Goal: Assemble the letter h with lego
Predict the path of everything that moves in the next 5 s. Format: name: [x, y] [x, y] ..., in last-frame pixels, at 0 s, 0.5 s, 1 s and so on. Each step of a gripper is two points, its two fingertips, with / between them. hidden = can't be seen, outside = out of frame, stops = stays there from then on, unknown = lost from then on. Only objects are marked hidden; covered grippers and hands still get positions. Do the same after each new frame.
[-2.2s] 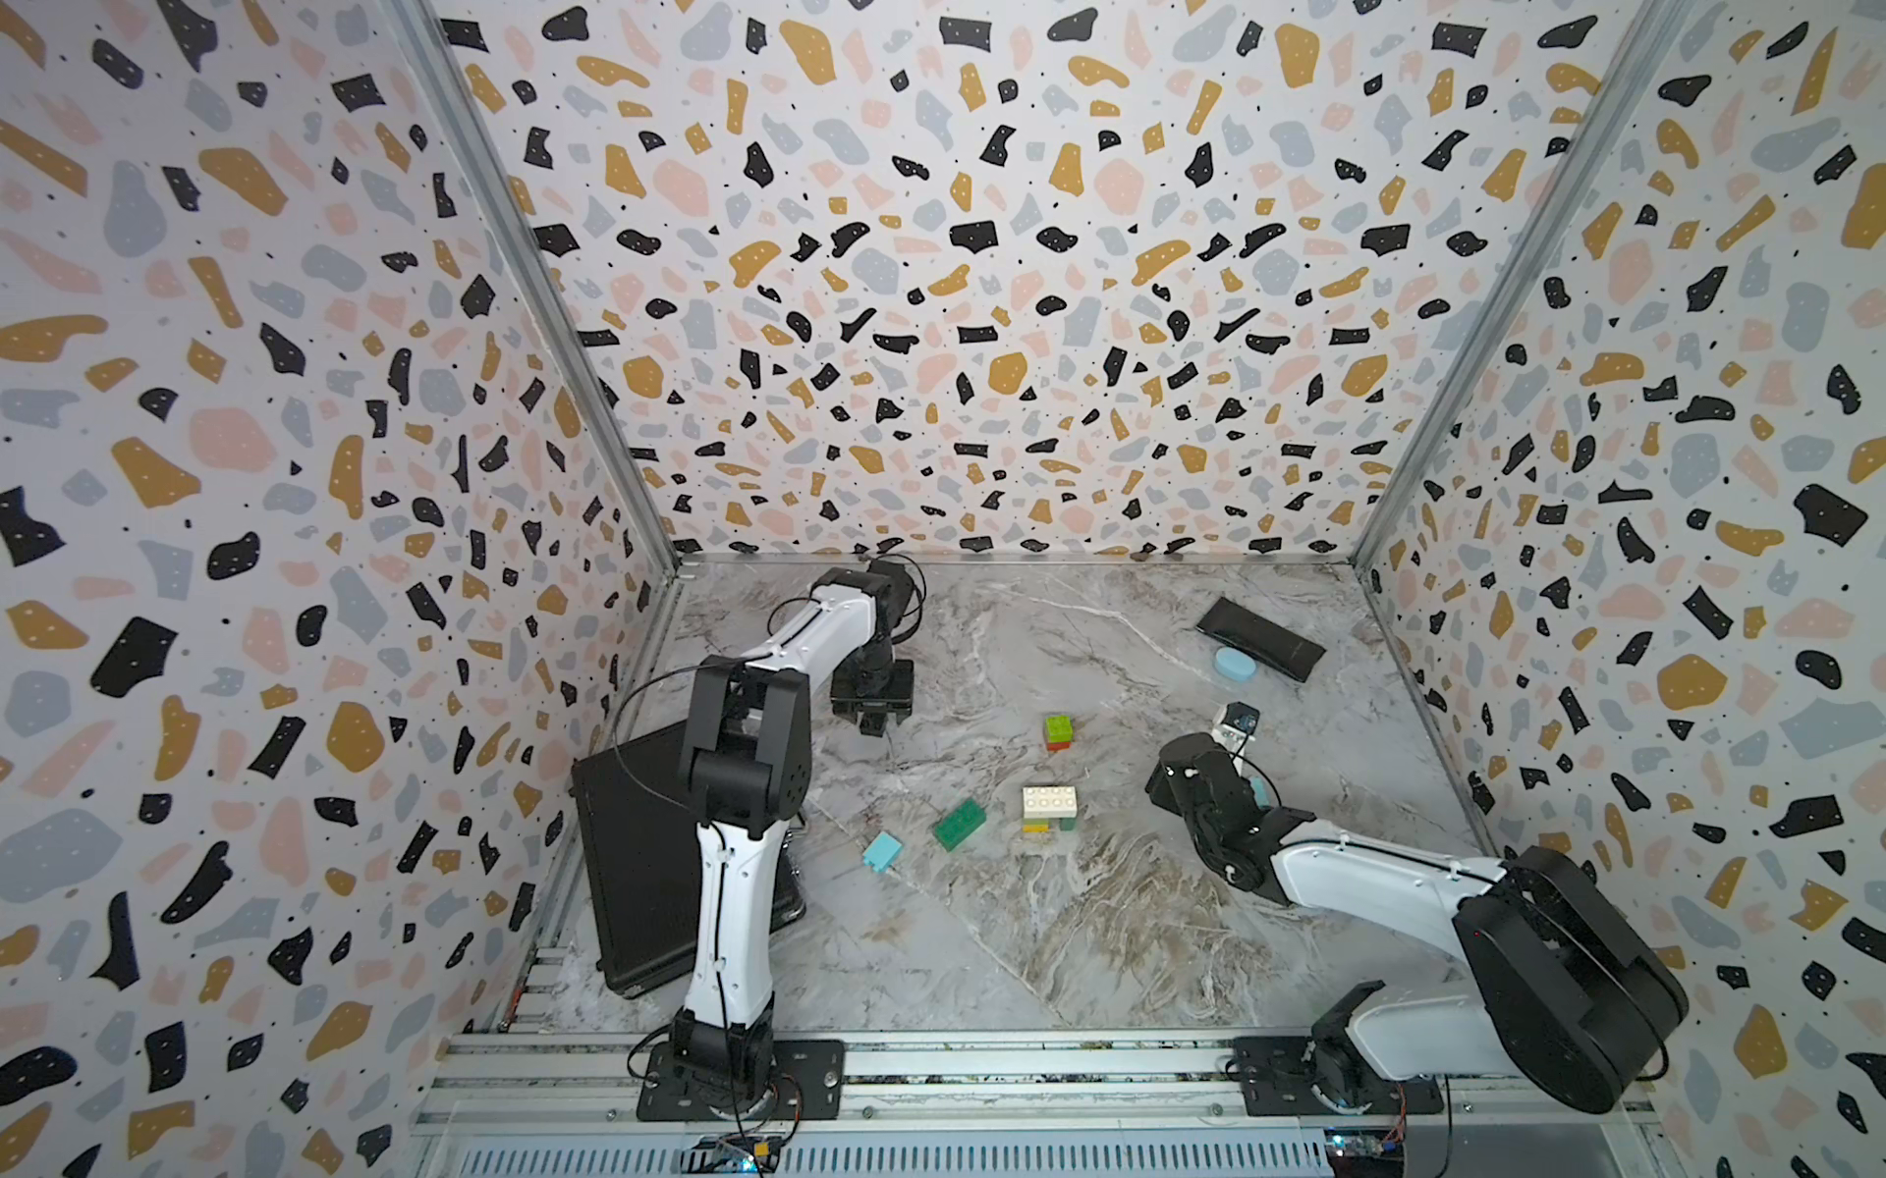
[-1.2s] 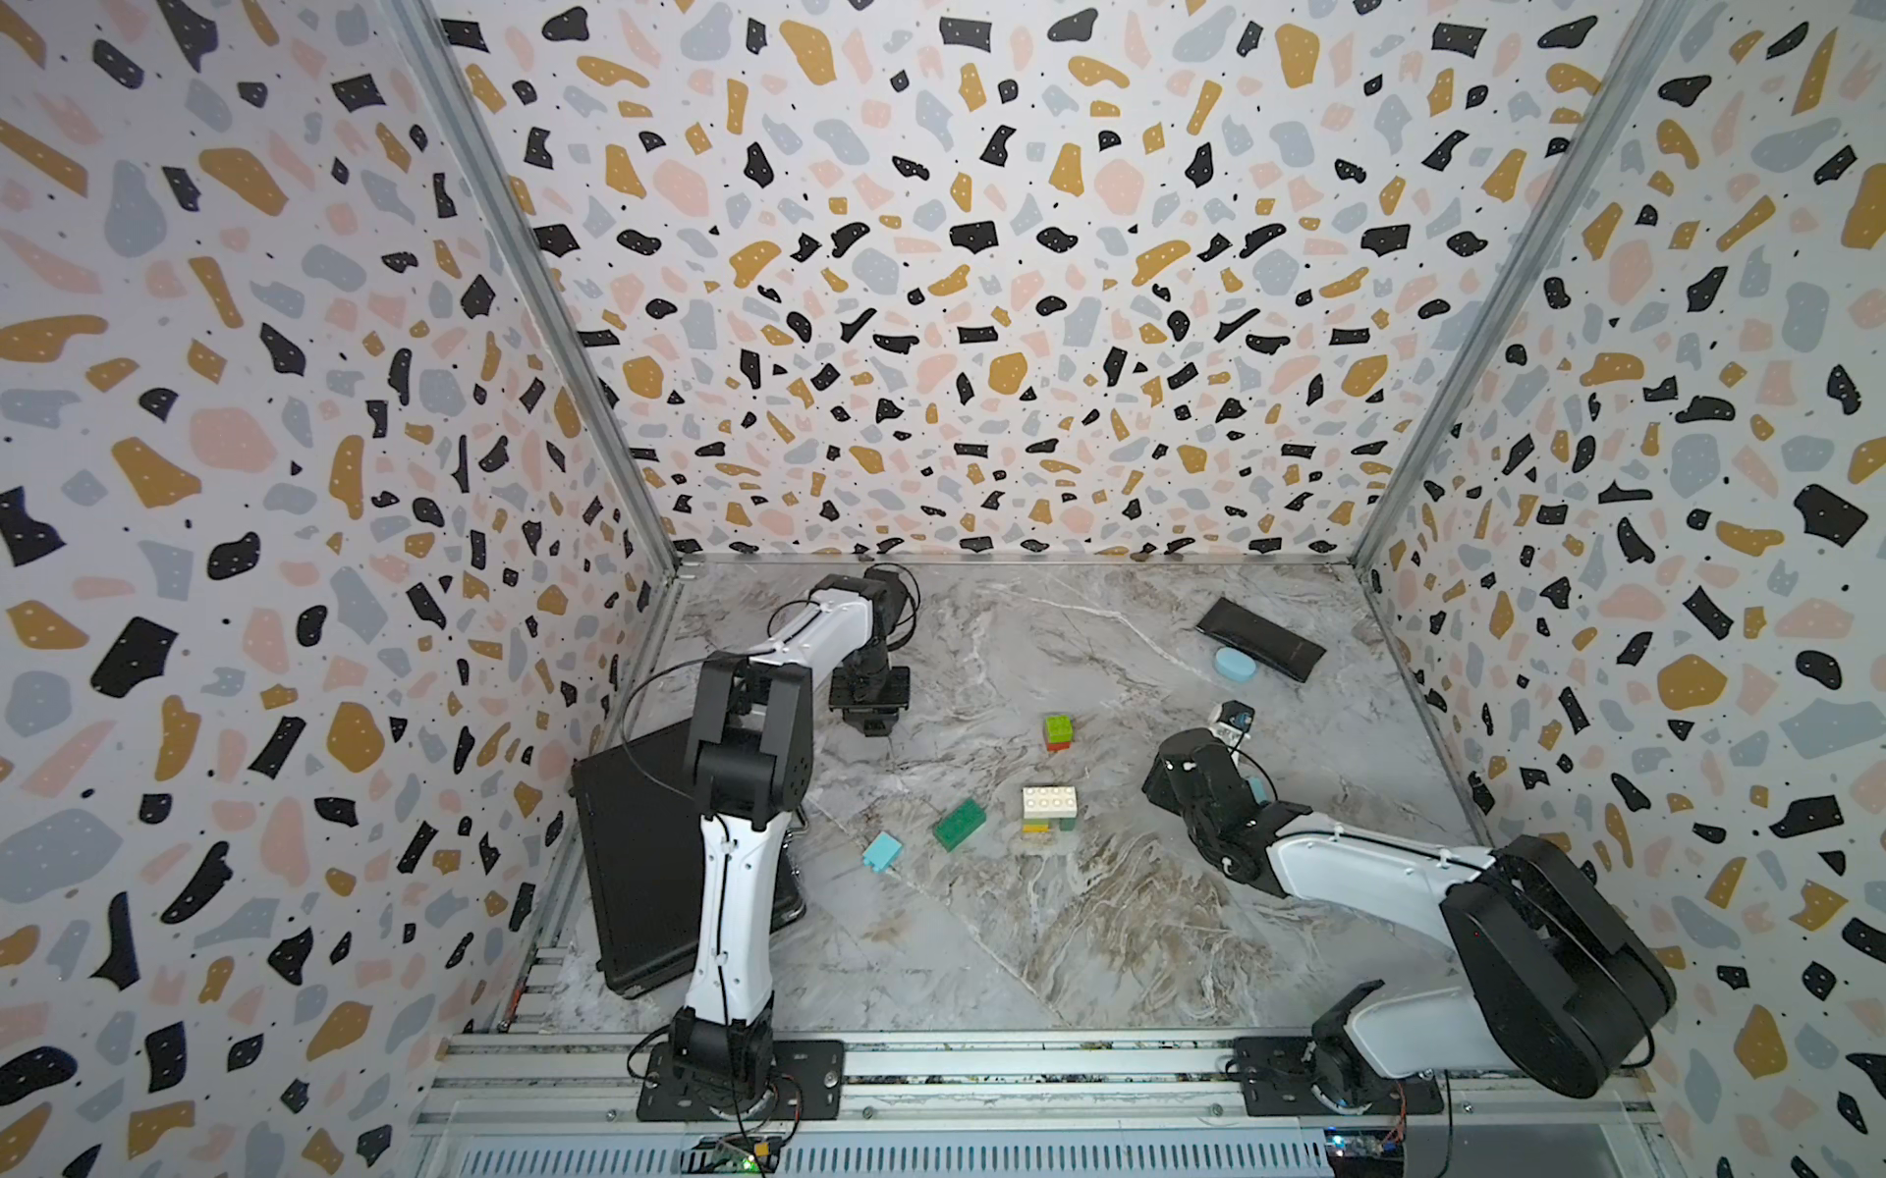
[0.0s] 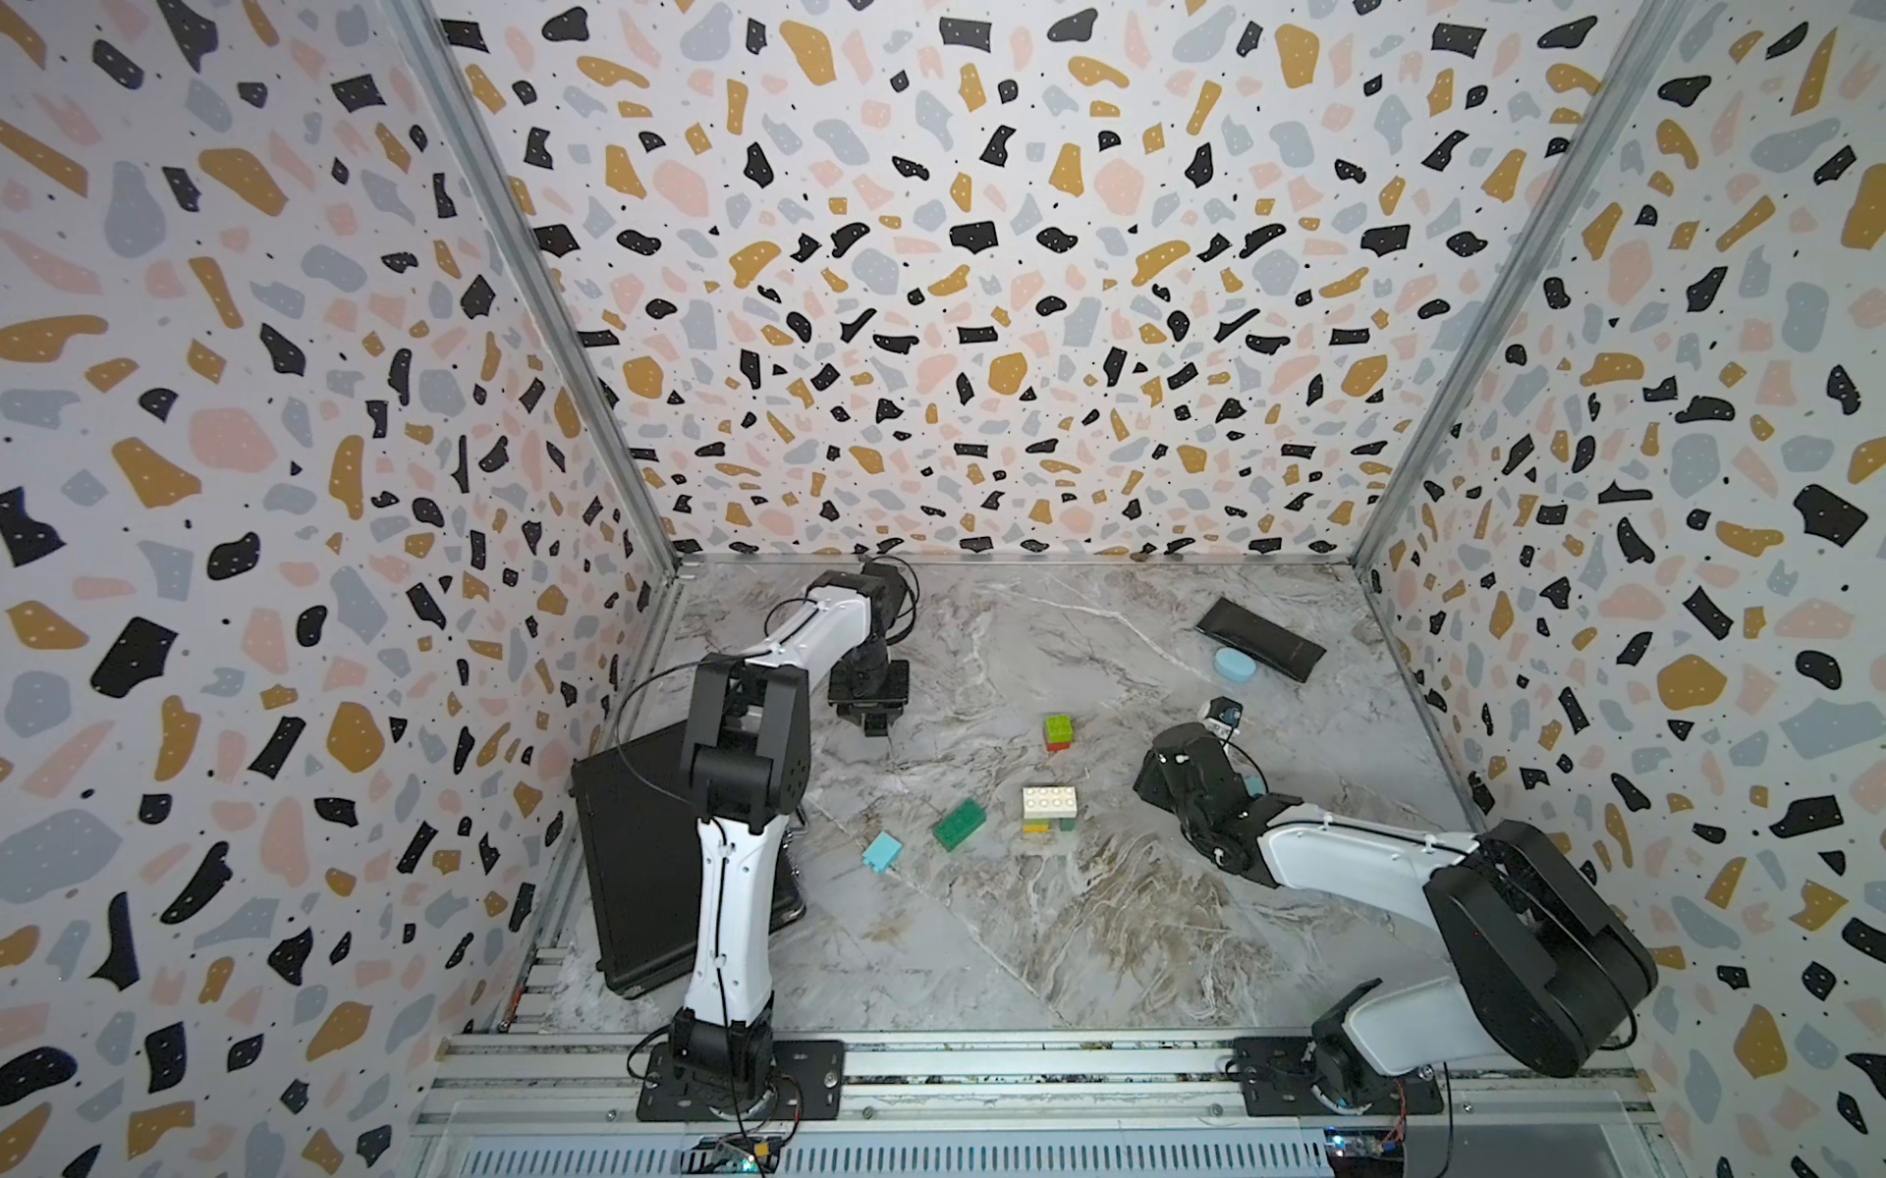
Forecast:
black lego brick: [875, 724] [875, 724] [878, 724] [881, 724] [928, 701] [939, 720] [957, 717] [963, 715] [957, 722] [967, 708] [985, 697]
lime and red lego stack: [1058, 730] [1058, 730] [1058, 730] [1058, 730] [1058, 730] [1052, 728] [1046, 726] [1034, 723] [1011, 718] stops
robot's left gripper: [864, 723]/[893, 722] [864, 721]/[892, 720] [867, 723]/[892, 722] [876, 727]/[894, 725] [920, 701]/[940, 698] [928, 727]/[950, 723] [940, 722]/[961, 719] [957, 720]/[978, 719] [951, 720]/[972, 719] [948, 723]/[970, 722] [986, 702]/[1007, 703]
robot's right gripper: [1150, 755]/[1190, 773] [1149, 758]/[1189, 775] [1148, 756]/[1188, 774] [1159, 756]/[1182, 766] [1136, 747]/[1136, 747] [1076, 743]/[1077, 743] [1056, 745]/[1056, 746] [1052, 724]/[1053, 725] [1022, 732]/[1023, 732] [1021, 730]/[1021, 730] [1142, 773]/[1142, 774]

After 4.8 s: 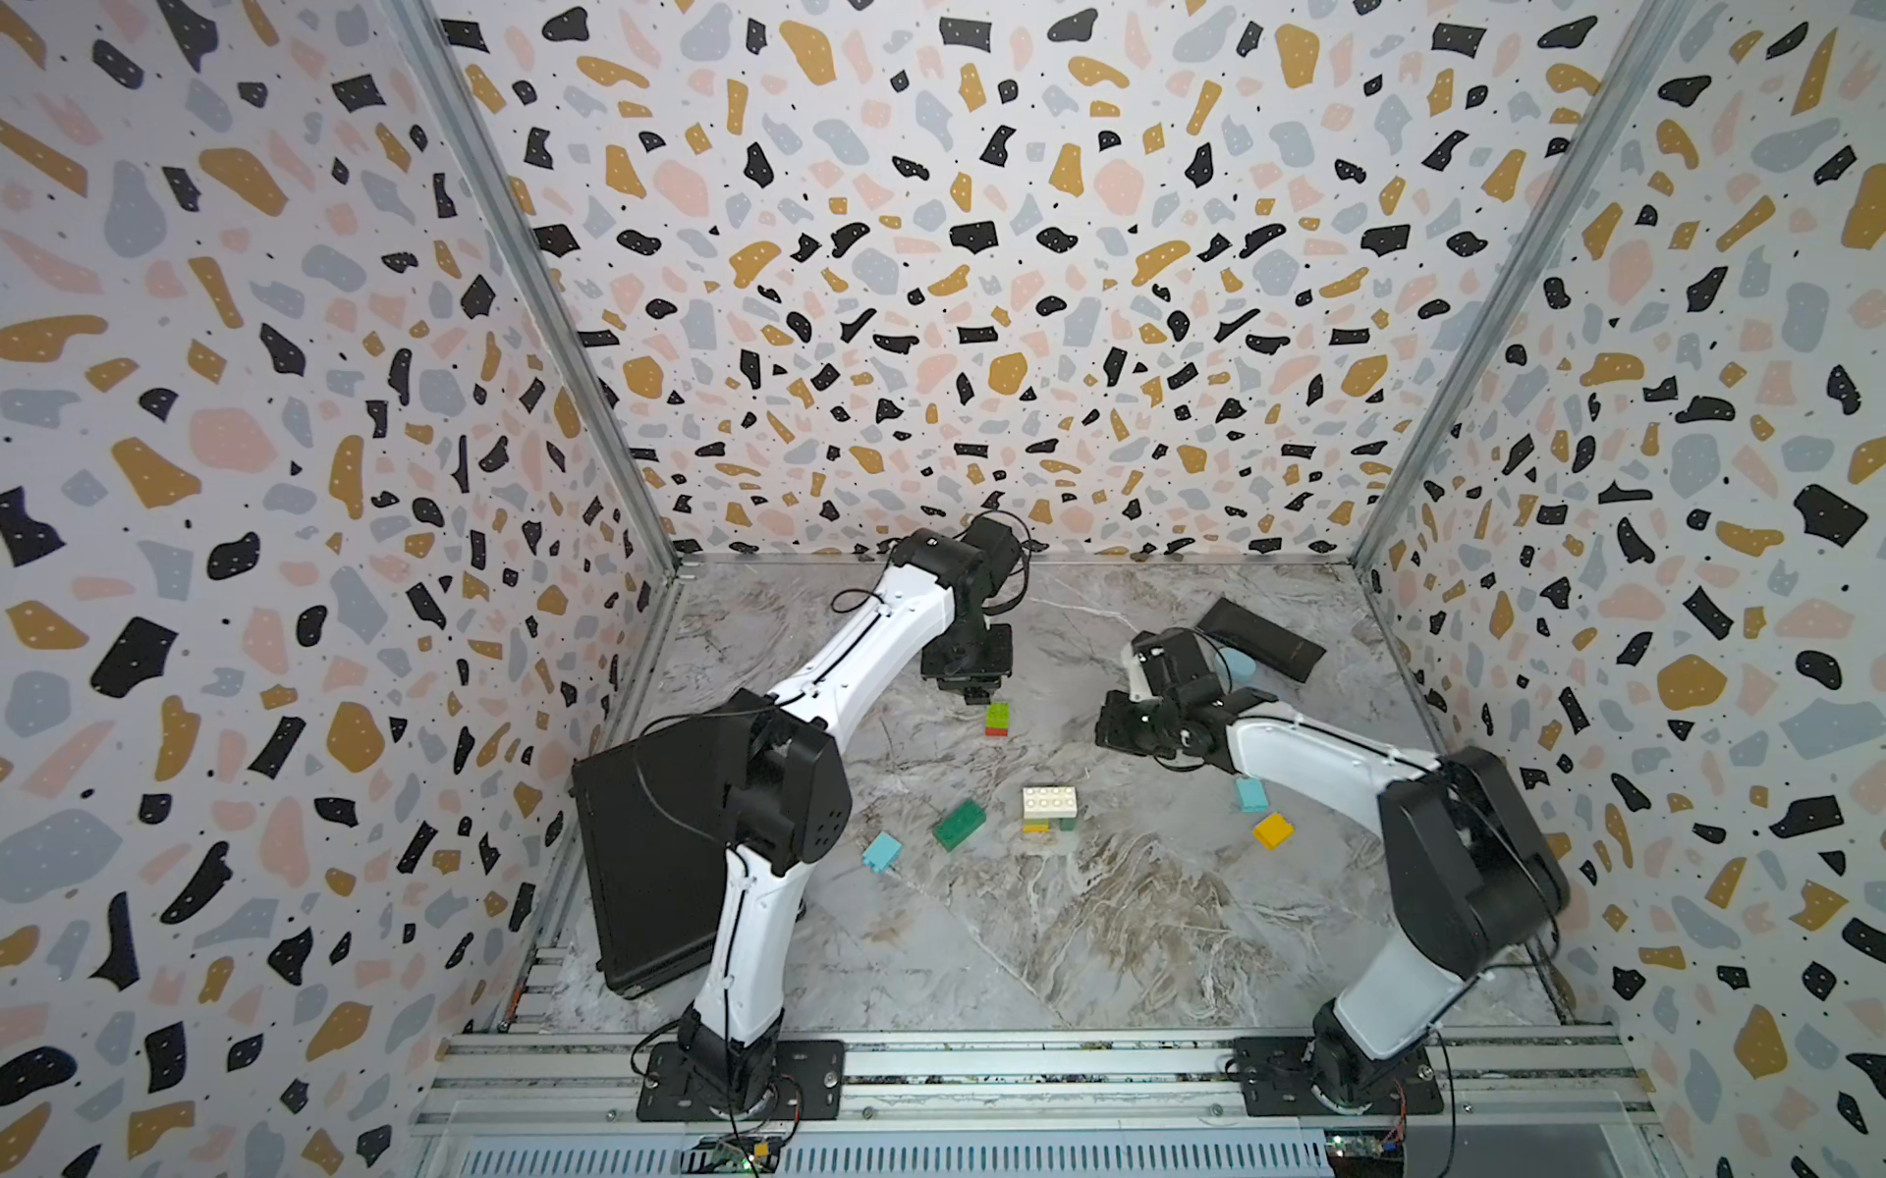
black lego brick: [978, 692] [996, 704] [996, 707] [999, 704] [999, 706] [993, 718] [985, 726] stops
lime and red lego stack: [999, 716] [996, 722] [996, 722] [999, 722] [999, 722] [993, 733] [985, 744] stops
robot's left gripper: [973, 692]/[994, 692] [993, 706]/[1013, 707] [992, 707]/[1011, 709] [996, 706]/[1016, 708] [1000, 705]/[1019, 707] [998, 711]/[1018, 714] [980, 730]/[1000, 733] [988, 714]/[1008, 717] [984, 726]/[1004, 729] [983, 731]/[1002, 735] [983, 743]/[1003, 747]
robot's right gripper: [1094, 730]/[1095, 730] [1146, 776]/[1147, 776] [1139, 773]/[1140, 774] [1134, 772]/[1135, 772] [1132, 774]/[1133, 774] [1112, 772]/[1113, 772] stops

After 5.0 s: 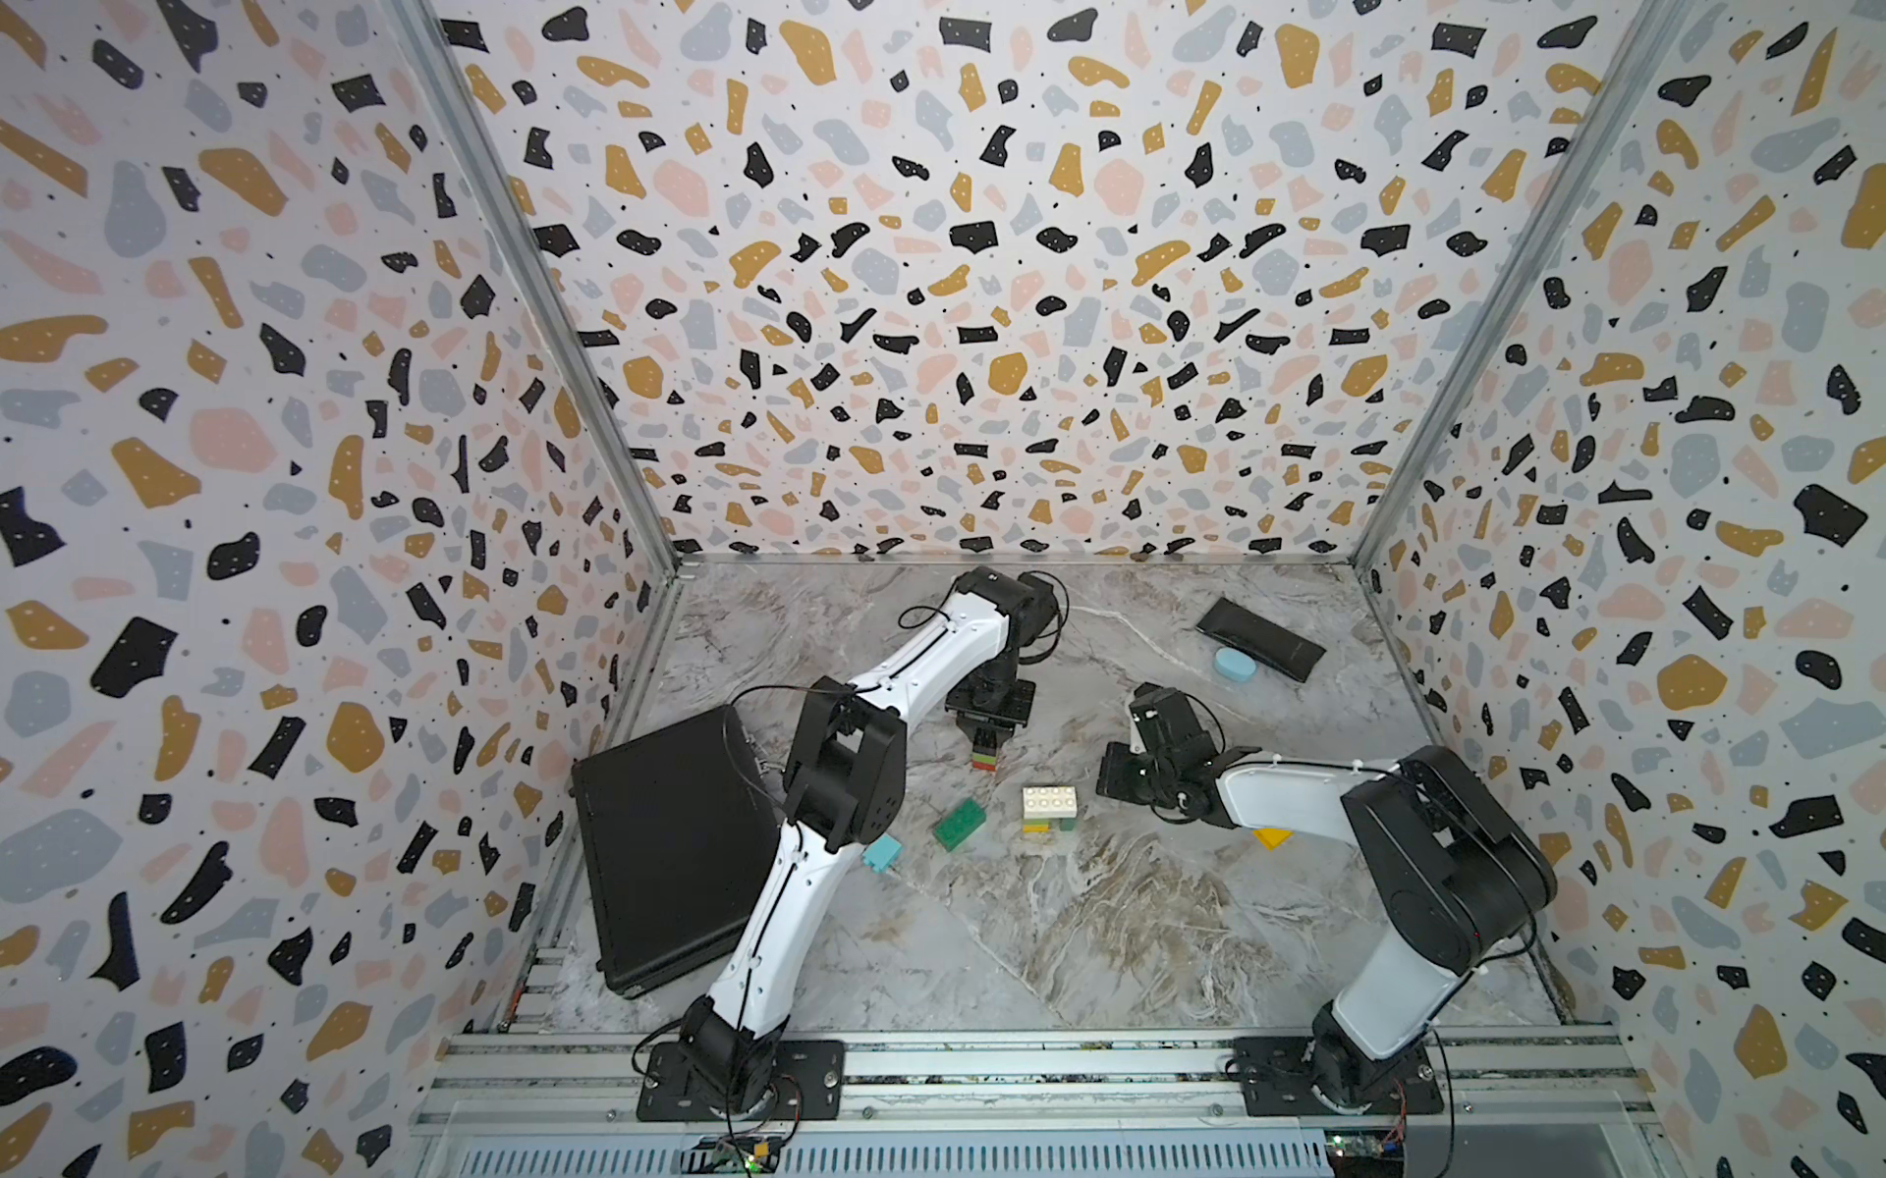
black lego brick: [984, 739] [986, 740] [988, 741] [990, 743] [990, 745] [987, 748] [1007, 761] [1027, 775] stops
lime and red lego stack: [984, 757] [986, 757] [988, 757] [990, 757] [990, 760] [987, 763] [1009, 776] [1030, 790] stops
robot's left gripper: [983, 743]/[1003, 747] [983, 751]/[1003, 752] [984, 757]/[1003, 756] [982, 755]/[1011, 754] [981, 769]/[1009, 769] [970, 763]/[1004, 766] [977, 752]/[998, 753] [1021, 787]/[1044, 785] [1028, 797]/[1052, 795] stops

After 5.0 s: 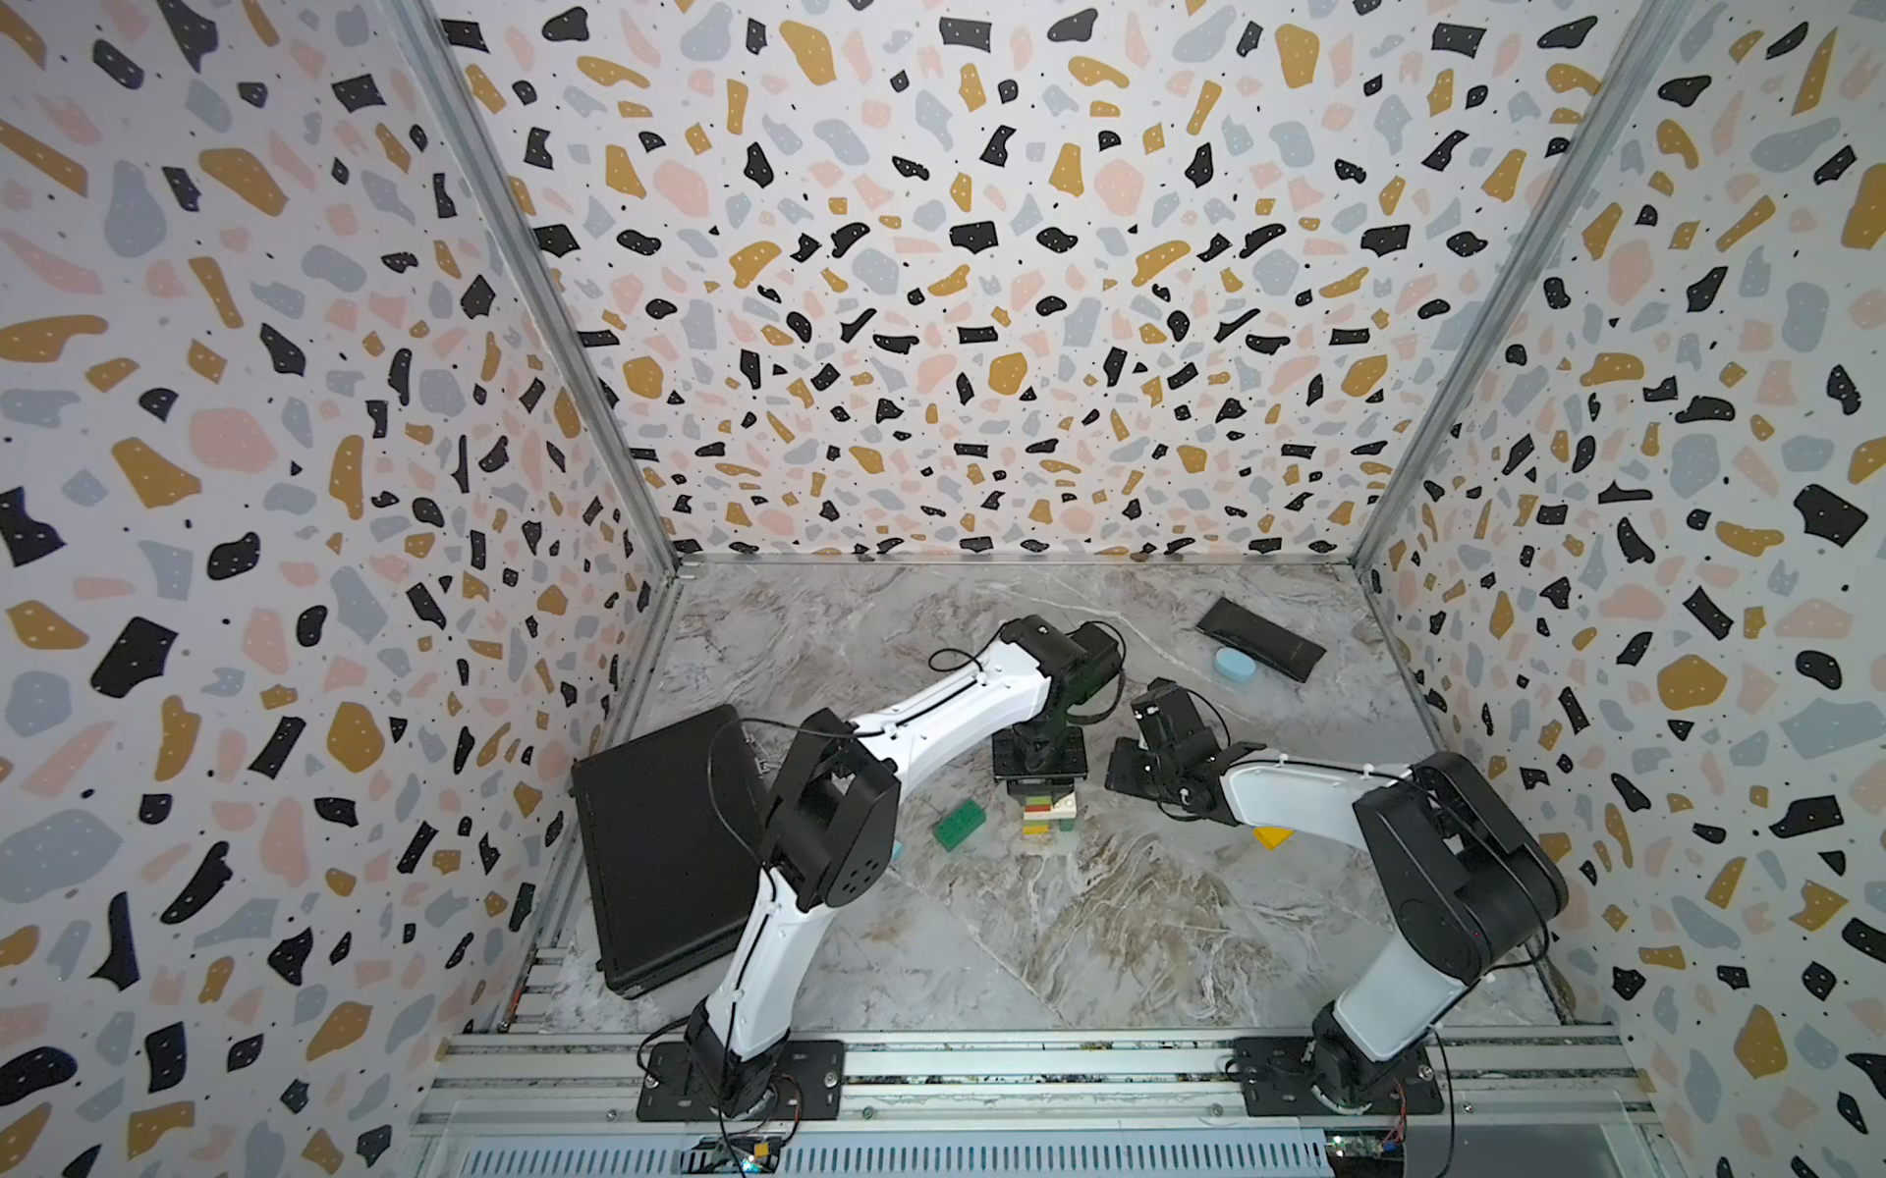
robot's left gripper: [1030, 804]/[1053, 802] [1031, 804]/[1055, 803] [1028, 802]/[1051, 802] [1031, 805]/[1053, 804] [1024, 805]/[1055, 805] [1012, 765]/[1072, 766] [916, 765]/[1000, 787] [793, 808]/[879, 830] stops
robot's right gripper: [1118, 768]/[1118, 768] [1118, 768]/[1118, 768] [1118, 768]/[1119, 768] [1118, 768]/[1119, 768] [1120, 766]/[1120, 767] [1112, 761]/[1132, 766] [1098, 774]/[1148, 775] [1069, 783]/[1104, 748] [1057, 823]/[1078, 775] [1052, 827]/[1069, 783] [1051, 820]/[1063, 787]

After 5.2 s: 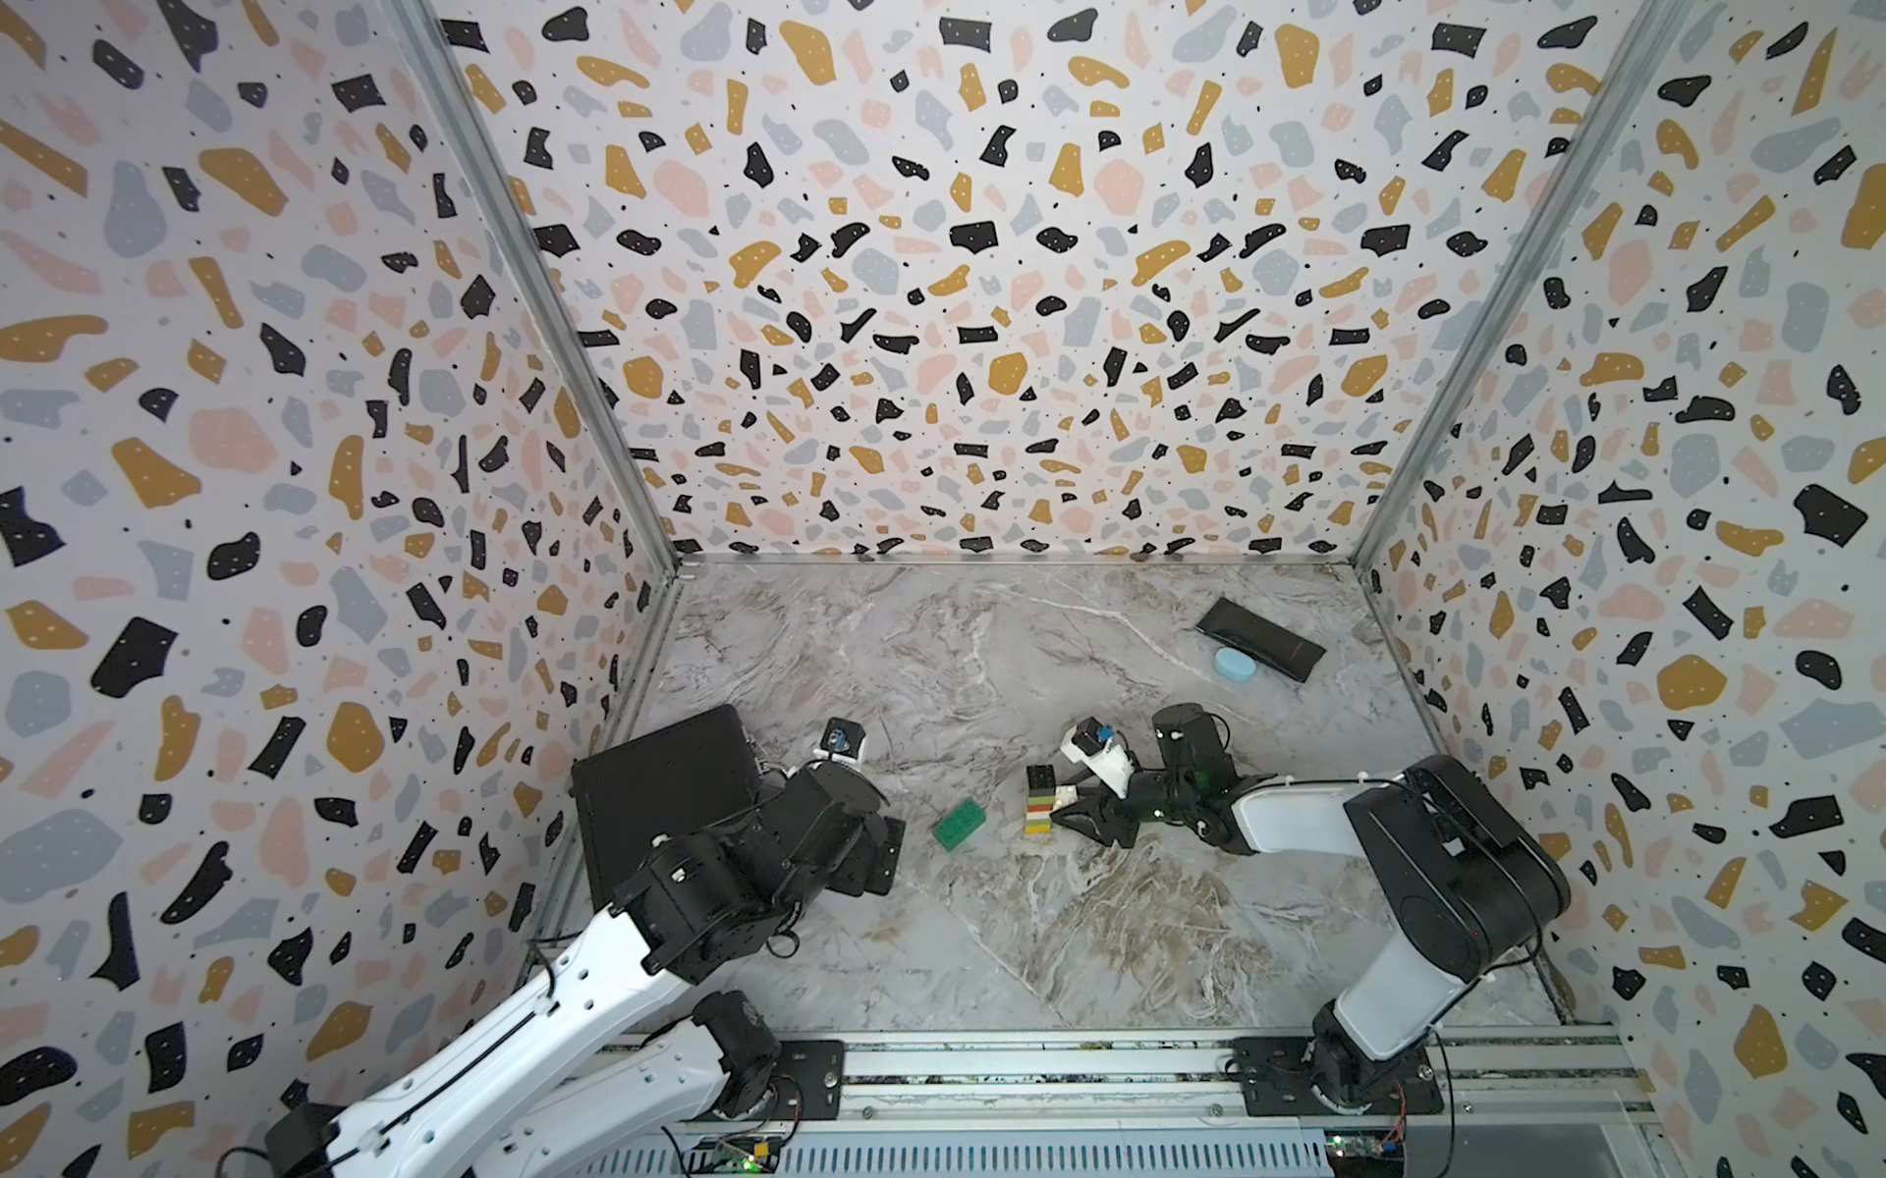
black lego brick: [1040, 777] [1027, 731] [1013, 684] [973, 646] [945, 643] [931, 645] stops
lime and red lego stack: [1040, 795] [1023, 750] [1005, 704] [964, 664] [938, 661] stops
white lego arch with yellow and green legs: [1052, 813] [1029, 775] [1006, 738] [959, 697] [934, 693] stops
robot's right gripper: [1051, 819]/[1062, 791] [1049, 812]/[1057, 794] [1016, 748]/[1026, 740] [961, 685]/[970, 689] [942, 690]/[950, 699] [930, 676]/[946, 693] [979, 661]/[1015, 681] [1081, 731]/[1132, 733] [1204, 763]/[1270, 782] [1235, 805]/[1292, 819] [1232, 795]/[1277, 806]

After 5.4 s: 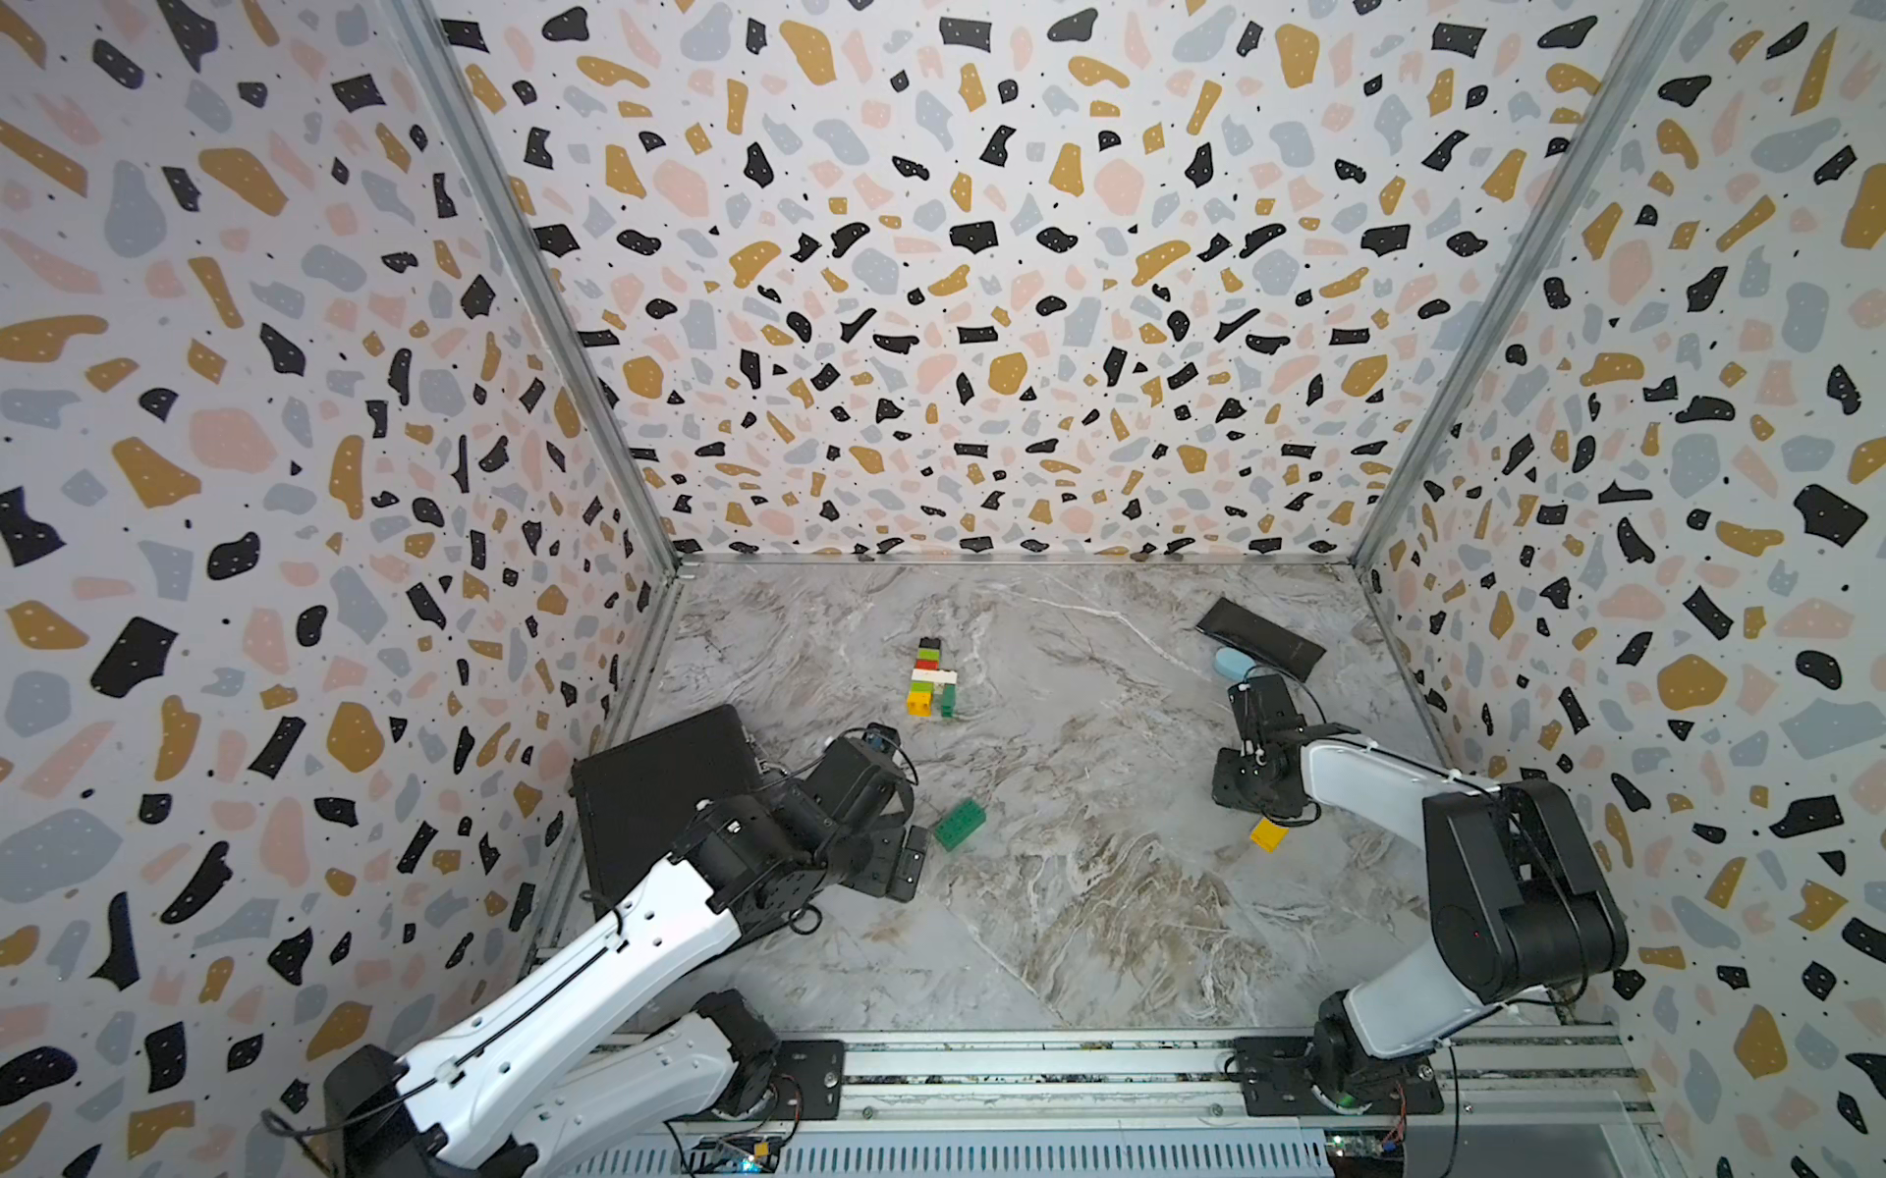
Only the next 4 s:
light blue lego brick: hidden hidden [1089, 781] [1046, 804] [1046, 810] [1049, 810] hidden hidden hidden
robot's left gripper: [838, 825]/[918, 851] [842, 825]/[920, 852] [908, 814]/[974, 811] [1010, 802]/[1042, 783] [1036, 815]/[1058, 800] [1036, 817]/[1043, 813] [1011, 789]/[1019, 787] [1009, 779]/[1017, 779] [1007, 773]/[1024, 773]
robot's right gripper: [1226, 791]/[1257, 798] [1205, 786]/[1227, 792] [1074, 798]/[1086, 789] [1045, 822]/[1053, 808] [1042, 827]/[1050, 812] [1041, 831]/[1051, 812] [1105, 761]/[1148, 750] [1204, 758]/[1254, 769] [1208, 757]/[1259, 769]

